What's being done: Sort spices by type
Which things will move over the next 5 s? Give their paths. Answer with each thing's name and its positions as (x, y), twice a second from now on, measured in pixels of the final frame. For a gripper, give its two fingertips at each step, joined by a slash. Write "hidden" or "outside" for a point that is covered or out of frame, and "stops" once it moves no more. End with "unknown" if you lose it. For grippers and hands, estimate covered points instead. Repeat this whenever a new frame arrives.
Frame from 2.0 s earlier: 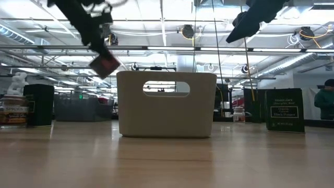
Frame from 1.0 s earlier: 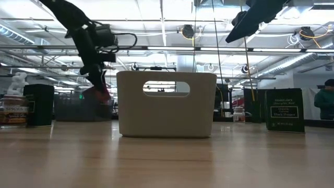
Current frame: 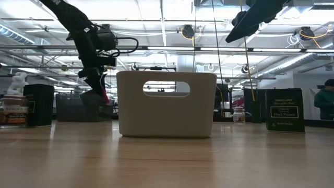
robot's left gripper: (105, 93)/(102, 96) (103, 93)/(100, 97) (99, 88)/(95, 89) (88, 93)/(88, 93) (86, 100)/(86, 100) (84, 101)/(84, 101) (81, 102)/(81, 102) (102, 73)/(102, 73) (93, 45)/(93, 45) outside outside
robot's right gripper: (236, 31)/(228, 40) (234, 34)/(226, 42) (234, 34)/(226, 42) (233, 33)/(226, 41) (234, 33)/(226, 41) (234, 34)/(226, 42) (234, 33)/(226, 42) (233, 32)/(226, 41) (234, 25)/(227, 38) (229, 26)/(220, 41) (233, 2)/(218, 20)

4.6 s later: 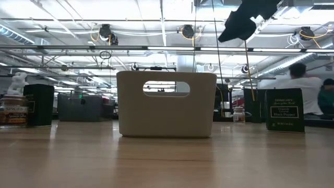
robot's right gripper: (230, 22)/(220, 38) (234, 1)/(218, 18) outside/(216, 14) (230, 1)/(213, 13) (230, 2)/(214, 16) (233, 5)/(217, 19) (234, 6)/(218, 21) stops

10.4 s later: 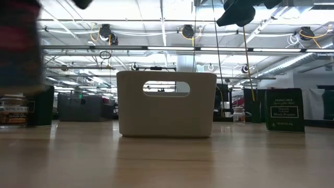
red spice tin: (15, 48) (72, 30) (80, 48) (88, 66) (92, 78) (87, 87) (87, 95) stops
robot's left gripper: outside (69, 33)/(75, 18) (90, 53)/(91, 50) (95, 68)/(90, 68) (93, 74)/(88, 73) (84, 83)/(78, 82) (89, 91)/(83, 91) stops
robot's right gripper: (235, 8)/(219, 23) (235, 8)/(219, 23) (229, 13)/(215, 25) (220, 28)/(210, 36) (222, 42)/(211, 48) (214, 42)/(206, 46) (186, 56)/(186, 55) (183, 61)/(184, 60) stops

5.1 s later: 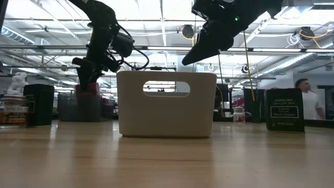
red spice tin: (88, 95) (85, 102) (83, 107) stops
robot's left gripper: (89, 90)/(83, 91) (85, 91)/(79, 92) (79, 92)/(72, 96) (87, 94)/(82, 98) (84, 90)/(80, 94) (101, 77)/(101, 75) (126, 48)/(123, 38) (126, 33)/(114, 16) (131, 3)/outside outside outside
robot's right gripper: (184, 63)/(185, 61) (185, 64)/(185, 62) (184, 63)/(185, 61) (184, 63)/(184, 60) (184, 63)/(184, 60) (185, 64)/(185, 61) (187, 58)/(187, 57) (194, 46)/(193, 49) (231, 19)/(224, 34) outside outside

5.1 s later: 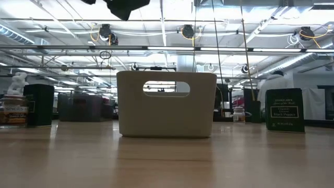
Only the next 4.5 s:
green black pepper tin: hidden hidden hidden hidden hidden hidden hidden (331, 63) (298, 47) (263, 36)
robot's left gripper: (150, 2)/outside (152, 6)/outside (152, 6)/outside (151, 7)/outside (151, 7)/outside (151, 7)/outside (151, 7)/outside outside outside (229, 11)/outside
robot's right gripper: outside outside outside outside outside outside outside outside (304, 18)/(290, 32) (280, 17)/(269, 31)

